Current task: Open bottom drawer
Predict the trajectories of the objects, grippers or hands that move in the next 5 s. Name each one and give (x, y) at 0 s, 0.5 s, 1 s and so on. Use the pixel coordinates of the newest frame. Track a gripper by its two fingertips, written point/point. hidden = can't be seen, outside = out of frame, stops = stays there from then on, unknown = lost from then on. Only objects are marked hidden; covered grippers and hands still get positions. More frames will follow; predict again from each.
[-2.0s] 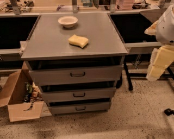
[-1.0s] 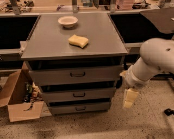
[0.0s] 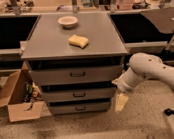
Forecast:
white robot gripper with yellow fingers: (112, 82)/(117, 112) (108, 87)/(114, 117) (105, 93)/(110, 121) (101, 99)/(107, 127) (97, 105)/(104, 130) (96, 107)/(102, 130) (96, 108)/(102, 130) (96, 104)/(102, 126) (97, 101)/(102, 122) (96, 101)/(99, 122) (96, 103)/(96, 121)

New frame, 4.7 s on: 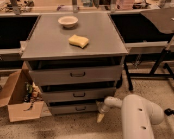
grey drawer with black handle: (80, 108) (80, 109) (80, 111) (80, 112) (80, 113) (80, 113) (80, 113) (80, 113) (80, 113) (81, 113) (81, 115)
white robot gripper with yellow fingers: (96, 101)/(98, 122) (95, 104)/(96, 119) (95, 108)/(96, 117) (95, 112)/(96, 118) (95, 112)/(96, 118) (95, 111)/(96, 118) (94, 107)/(95, 120) (95, 103)/(98, 124) (94, 106)/(98, 127) (94, 112)/(98, 130) (94, 118)/(96, 131)

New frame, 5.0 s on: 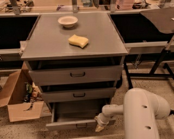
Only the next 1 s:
grey drawer with black handle: (81, 115) (81, 120) (81, 122)
white robot gripper with yellow fingers: (94, 118)/(96, 131) (95, 127)/(96, 135) (96, 125)/(98, 138)

